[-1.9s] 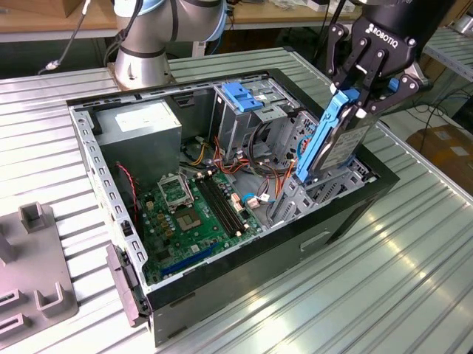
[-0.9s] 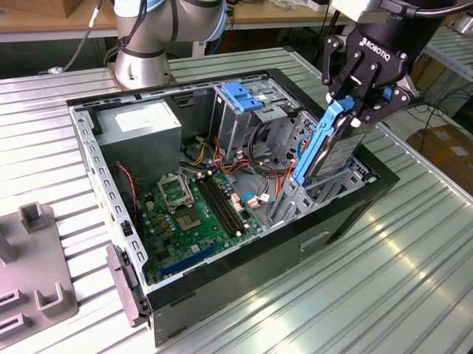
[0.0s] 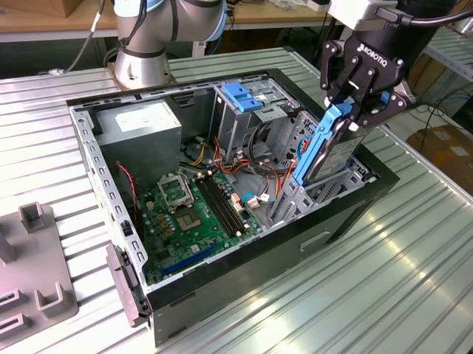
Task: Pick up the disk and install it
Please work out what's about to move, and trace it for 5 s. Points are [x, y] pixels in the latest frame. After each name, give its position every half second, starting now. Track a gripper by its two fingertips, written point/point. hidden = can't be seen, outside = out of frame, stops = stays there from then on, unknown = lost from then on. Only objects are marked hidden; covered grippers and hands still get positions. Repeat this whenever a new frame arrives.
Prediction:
hard disk in blue caddy: [337, 143] [336, 144] [335, 146] [334, 147] [333, 149] [332, 151] [330, 154] [328, 156] [327, 158] [326, 160] [325, 163]
gripper: [330, 123]/[342, 136] [329, 125]/[341, 138] [328, 127]/[341, 140] [327, 129]/[340, 142] [326, 131]/[339, 144] [325, 133]/[338, 146] [324, 136]/[336, 148] [322, 139]/[334, 152] [321, 142]/[333, 154] [320, 144]/[332, 156] [318, 147]/[330, 159]

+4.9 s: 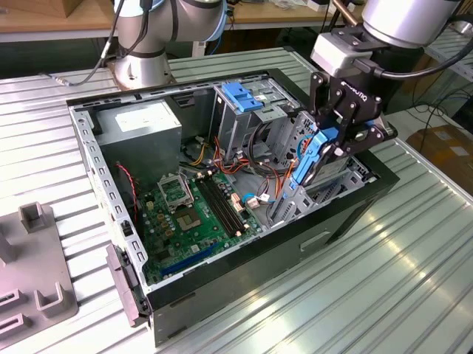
hard disk in blue caddy: [325, 162] [323, 165] [320, 169] [319, 171] [317, 174] [316, 177] [312, 182] [309, 187] [305, 193] stops
gripper: [319, 146]/[330, 159] [317, 149]/[328, 162] [315, 154]/[326, 166] [313, 157]/[324, 169] [312, 159]/[323, 171] [311, 161]/[322, 173] [311, 161]/[322, 173] [311, 161]/[322, 173] [309, 158]/[325, 176] [310, 159]/[323, 175] [316, 167]/[317, 168]

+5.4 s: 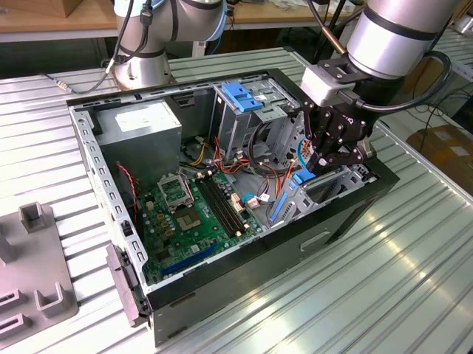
gripper: [316, 167]/[316, 167] [316, 167]/[316, 167] [316, 167]/[316, 167] [316, 167]/[317, 167] [320, 166]/[320, 166] [324, 164]/[324, 164] [326, 163]/[326, 163] [328, 162]/[328, 162] [331, 161]/[331, 161] [332, 159]/[332, 159] [336, 153]/[336, 153]

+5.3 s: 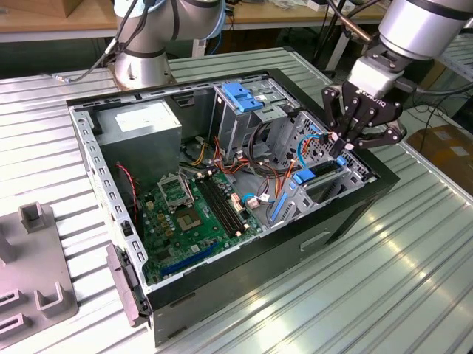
gripper: [338, 152]/[338, 152] [344, 150]/[344, 150] [348, 148]/[349, 148] [351, 147]/[351, 147] [352, 146]/[352, 146] [354, 142]/[354, 142] [355, 140]/[355, 140] [355, 140]/[355, 140] [359, 137]/[360, 137] [361, 135]/[361, 135] [355, 130]/[359, 131]

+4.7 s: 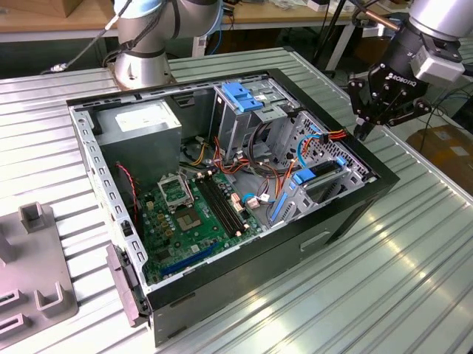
gripper: [359, 133]/[362, 134] [354, 129]/[358, 130] [349, 128]/[357, 130] [344, 130]/[356, 133] [344, 130]/[356, 133] [344, 130]/[356, 132] [343, 129]/[355, 131] stops

